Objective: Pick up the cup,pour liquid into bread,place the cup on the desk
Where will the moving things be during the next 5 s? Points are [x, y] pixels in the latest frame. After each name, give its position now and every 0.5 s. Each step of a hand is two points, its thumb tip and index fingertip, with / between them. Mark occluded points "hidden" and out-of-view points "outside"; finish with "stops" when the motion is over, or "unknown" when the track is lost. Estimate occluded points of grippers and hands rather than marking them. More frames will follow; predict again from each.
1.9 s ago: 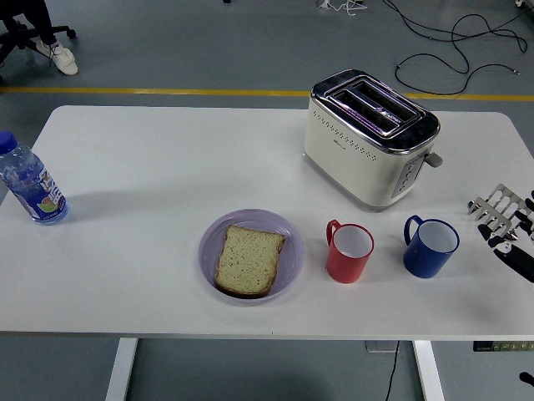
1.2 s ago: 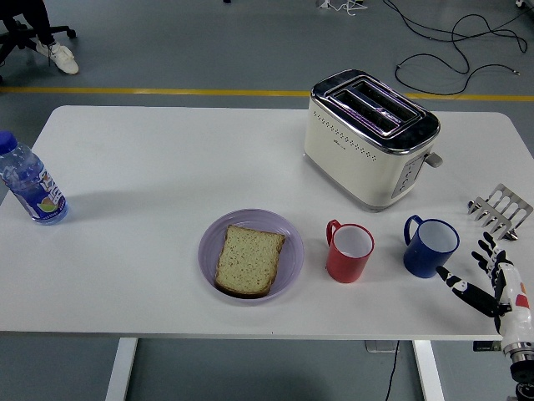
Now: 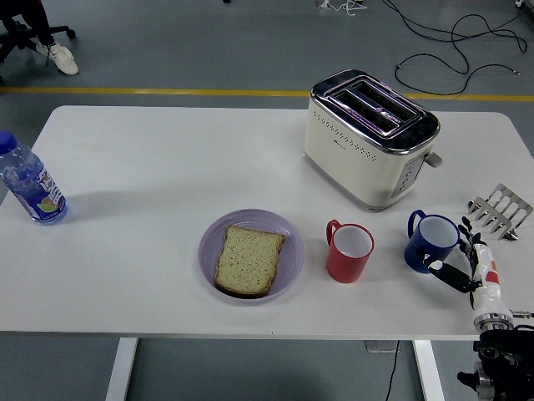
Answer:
blue mug: [431, 243] [431, 243] [432, 241] [433, 240] [435, 239] [446, 229] [459, 199] [430, 176] [361, 171] [316, 161] [293, 164]
five-fingered robot hand: [426, 258]/[465, 219] [410, 248]/[456, 216] [411, 241]/[460, 212] [409, 239]/[457, 211] [412, 238]/[452, 221] [424, 227]/[461, 212] [438, 200]/[477, 178] [407, 182]/[445, 150] [338, 183]/[371, 142] [294, 178]/[321, 133] [276, 191]/[288, 138]

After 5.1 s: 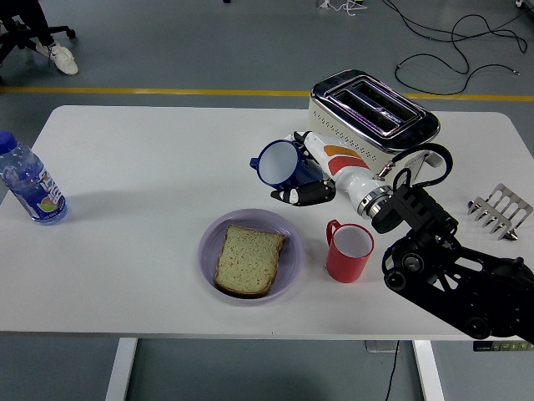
blue mug: [289, 165] [285, 176] [290, 178] [292, 174] [292, 175] [302, 145] [352, 134] [420, 133] [449, 160] [460, 189] [462, 220]
five-fingered robot hand: [273, 195]/[282, 140] [278, 202]/[267, 156] [289, 201]/[267, 161] [296, 196]/[266, 159] [295, 197]/[267, 160] [289, 174]/[289, 118] [329, 155]/[357, 105] [393, 141]/[434, 105] [421, 166]/[464, 137] [432, 194]/[476, 170] [436, 223]/[479, 203]

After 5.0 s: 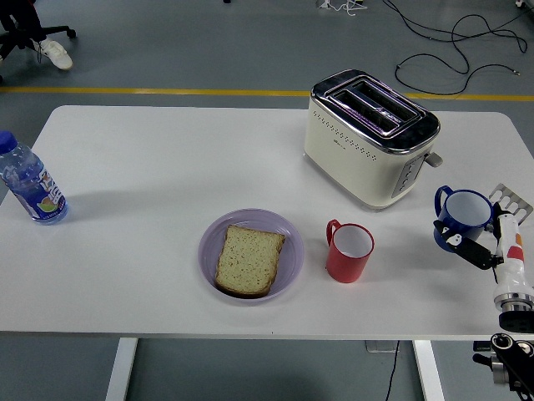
blue mug: [462, 220] [455, 231] [451, 245] [440, 248] [433, 251] [431, 254] [432, 253] stops
five-fingered robot hand: [436, 223]/[479, 203] [429, 233]/[470, 213] [426, 247]/[466, 227] [416, 251]/[455, 230] [409, 254]/[447, 232] [407, 257]/[446, 233] [408, 257]/[447, 229] [409, 255]/[445, 221] [410, 254]/[449, 216] [412, 245]/[456, 204] [420, 214]/[468, 170]

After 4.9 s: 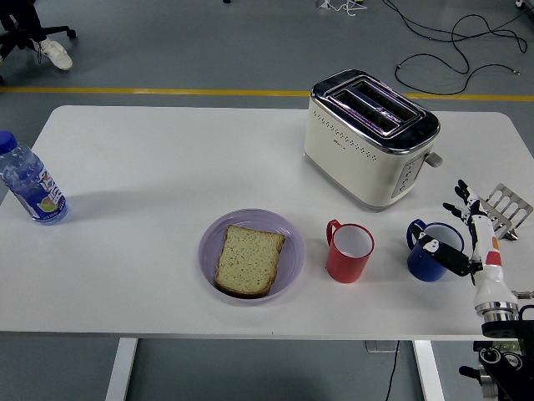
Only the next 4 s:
five-fingered robot hand: [412, 227]/[461, 181] [452, 163]/[499, 123] [520, 172]/[523, 136] [532, 202]/[532, 162] [532, 215]/[532, 179] [532, 217]/[532, 184] [532, 220]/[532, 187] stops

